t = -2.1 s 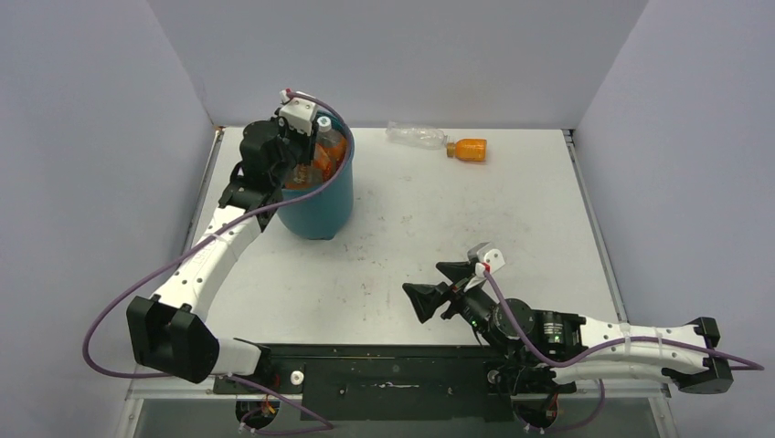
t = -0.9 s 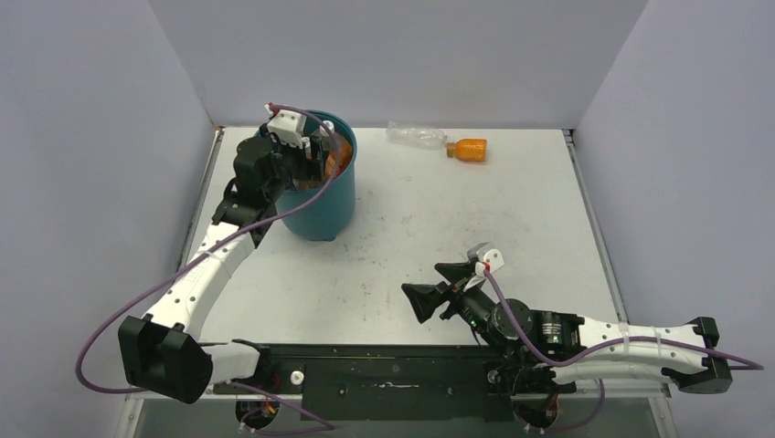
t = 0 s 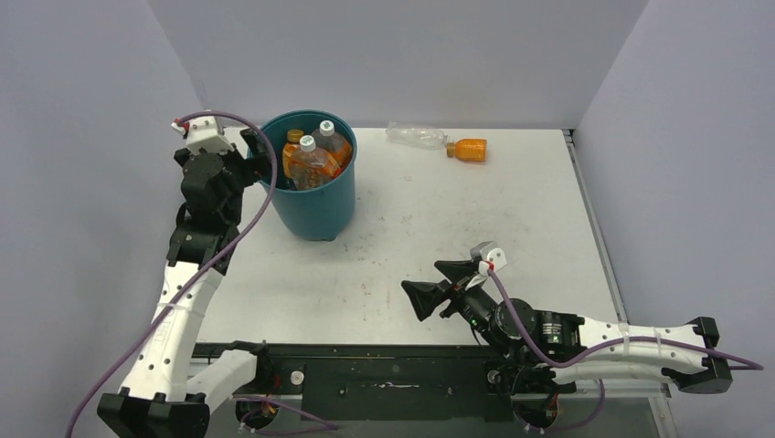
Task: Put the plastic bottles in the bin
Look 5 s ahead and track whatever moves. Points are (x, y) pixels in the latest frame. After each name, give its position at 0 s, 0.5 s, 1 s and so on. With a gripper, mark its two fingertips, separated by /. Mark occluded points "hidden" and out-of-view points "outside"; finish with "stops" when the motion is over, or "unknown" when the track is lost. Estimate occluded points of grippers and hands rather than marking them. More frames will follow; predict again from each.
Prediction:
teal bin: (309, 175) (309, 175) (308, 175) (292, 180) (274, 181) (267, 179) (270, 178) (271, 177) stops
large orange-labelled bottle with white cap: (332, 150) (332, 150) (332, 150) (318, 154) (296, 152) (285, 149) (287, 148) (288, 148) stops
large orange-labelled bottle with white cap: (314, 167) (314, 167) (314, 165) (294, 171) (269, 177) (257, 179) (259, 179) (260, 179) (263, 177) (268, 173) (271, 171)
orange bottle with yellow cap: (293, 154) (293, 154) (293, 154) (285, 157) (265, 159) (254, 160) (257, 160) (258, 160) (260, 160) (265, 161) (268, 161)
robot's left gripper: (222, 156)/(263, 144) (243, 167)/(271, 156) (253, 165)/(259, 163) (238, 169)/(241, 168) (204, 185)/(206, 183) (202, 184)/(226, 165) (195, 146)/(236, 123) (196, 164)/(237, 141) (212, 177)/(235, 160) (230, 161)/(241, 155) (257, 152)/(269, 149)
robot's right gripper: (402, 281)/(434, 262) (397, 254)/(430, 243) (384, 258)/(415, 247) (391, 250)/(422, 240) (400, 249)/(431, 241) (402, 249)/(432, 240) stops

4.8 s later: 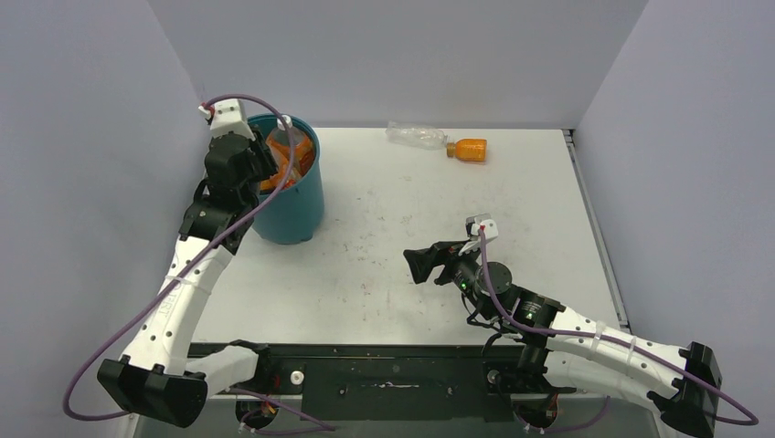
large orange-labelled bottle with white cap: (271, 171) (271, 172) (271, 173) (269, 173) (266, 173) (265, 173) (264, 174) (266, 168) (266, 166) (255, 165) (252, 165)
robot's left gripper: (253, 151)/(266, 148) (254, 152)/(265, 148) (244, 152)/(255, 146) (210, 128)/(223, 123) (249, 130)/(262, 132) (240, 136)/(254, 137) (214, 153)/(228, 150) (238, 153)/(250, 152) (212, 147)/(257, 142) (316, 152)/(359, 169) (343, 218)/(379, 228)
robot's right gripper: (406, 250)/(437, 242) (406, 250)/(437, 242) (406, 250)/(437, 242) (406, 250)/(437, 242) (404, 247)/(437, 236) (403, 249)/(436, 238) (404, 251)/(435, 240) (406, 251)/(438, 240) (407, 251)/(438, 240) (418, 231)/(451, 229) (471, 186)/(491, 207)

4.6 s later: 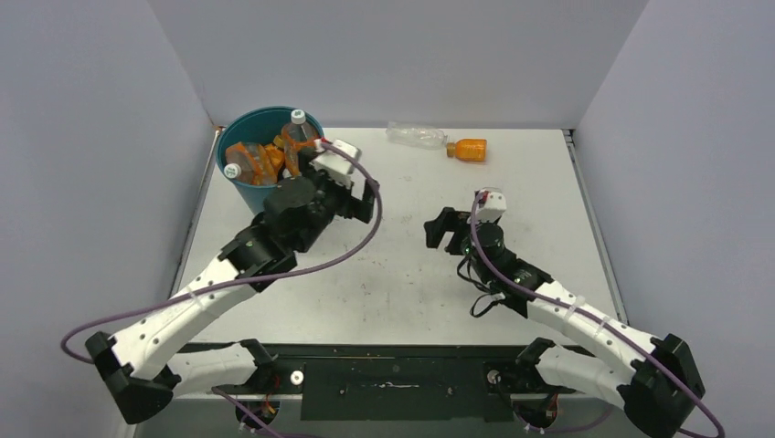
small orange bottle: (467, 150) (467, 149) (467, 148) (464, 146) (460, 144) (456, 145) (450, 145) (452, 142) (453, 142) (433, 175) (421, 212)
robot's left gripper: (335, 164)/(376, 183) (346, 220)/(381, 231) (335, 225)/(369, 242) (326, 222)/(362, 238) (326, 222)/(362, 238) (323, 221)/(360, 236) (324, 219)/(361, 234) (326, 220)/(362, 235) (326, 220)/(363, 235) (322, 219)/(360, 234) (335, 223)/(366, 256)
robot's right gripper: (427, 223)/(459, 225) (469, 183)/(489, 204) (470, 156)/(480, 179) (473, 136)/(478, 160) (470, 141)/(472, 153) (471, 159)/(473, 170) (439, 148)/(462, 163) (434, 155)/(460, 167) (442, 156)/(453, 161) (447, 182)/(460, 187) (420, 242)/(434, 239)

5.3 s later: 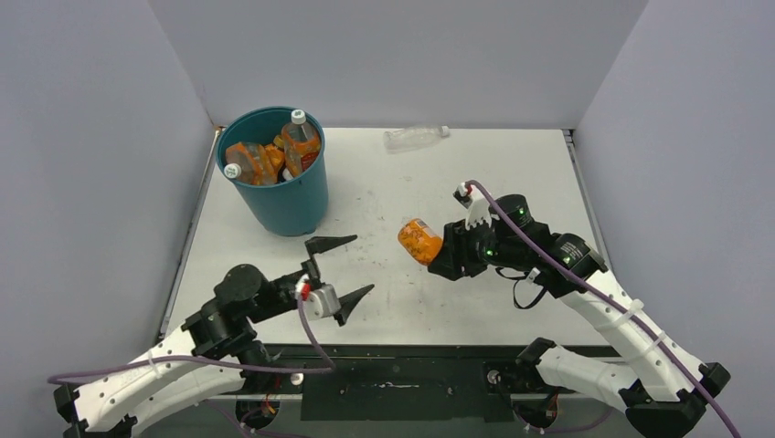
small orange bottle: (424, 244) (425, 271) (421, 278) (414, 282) (407, 273) (403, 265) (408, 260) (411, 260) (402, 257) (403, 259) (418, 271)
robot's left gripper: (359, 237)/(375, 283) (401, 260)/(397, 297) (416, 256)/(410, 284) (418, 260)/(415, 283) (413, 261)/(418, 289) (405, 259)/(417, 285) (408, 258)/(422, 281) (412, 260)/(426, 283) (401, 256)/(417, 278) (391, 250)/(414, 286) (344, 210)/(371, 241)
robot's right gripper: (431, 267)/(443, 261) (435, 291)/(446, 283) (424, 303)/(435, 293) (417, 303)/(440, 283) (458, 258)/(483, 242) (434, 269)/(451, 243) (412, 269)/(421, 242) (386, 266)/(396, 248) (389, 269)/(401, 251) (394, 265)/(403, 252) (408, 284)/(421, 263)

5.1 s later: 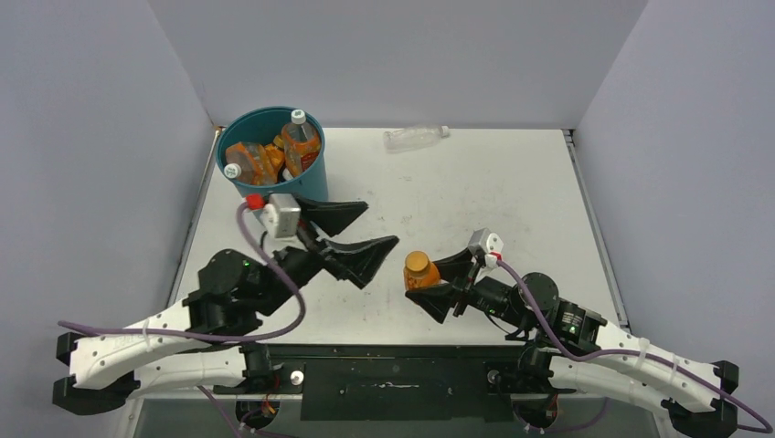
small orange bottle: (423, 275) (415, 268) (387, 239) (359, 209) (309, 172) (277, 149) (279, 152) (282, 156) stops
robot's left gripper: (372, 205)/(401, 237) (409, 235)/(435, 269) (426, 255)/(437, 268) (383, 213)/(397, 224) (230, 103)/(249, 99) (254, 116)/(270, 112) (252, 110)/(270, 107) (258, 94)/(305, 89) (324, 183)/(362, 197) (323, 208)/(358, 223) (331, 216)/(365, 231)
robot's right gripper: (407, 289)/(420, 267) (408, 291)/(420, 269) (408, 289)/(420, 268) (410, 289)/(430, 259) (434, 257)/(462, 240) (419, 256)/(450, 241) (417, 255)/(448, 240) (415, 230)/(449, 222) (450, 180)/(469, 199) (420, 148)/(428, 170) (411, 130)/(411, 153)

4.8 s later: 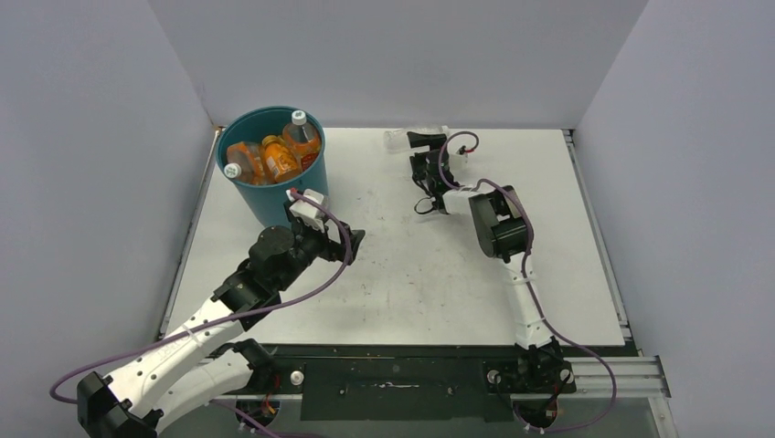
robot's left gripper: (329, 215)/(364, 230) (334, 217)/(367, 233) (335, 219)/(369, 235) (336, 220)/(369, 235) (338, 221)/(371, 237) (337, 221)/(371, 237) (337, 221)/(370, 238) stops
robot's right gripper: (410, 134)/(413, 157) (409, 118)/(408, 140) (412, 120)/(410, 134) (420, 135)/(420, 136) (449, 125)/(447, 147) (450, 116)/(450, 135) (439, 114)/(441, 134) (431, 125)/(432, 133) (431, 138)/(432, 140) (423, 136)/(438, 153) (422, 131)/(446, 142)

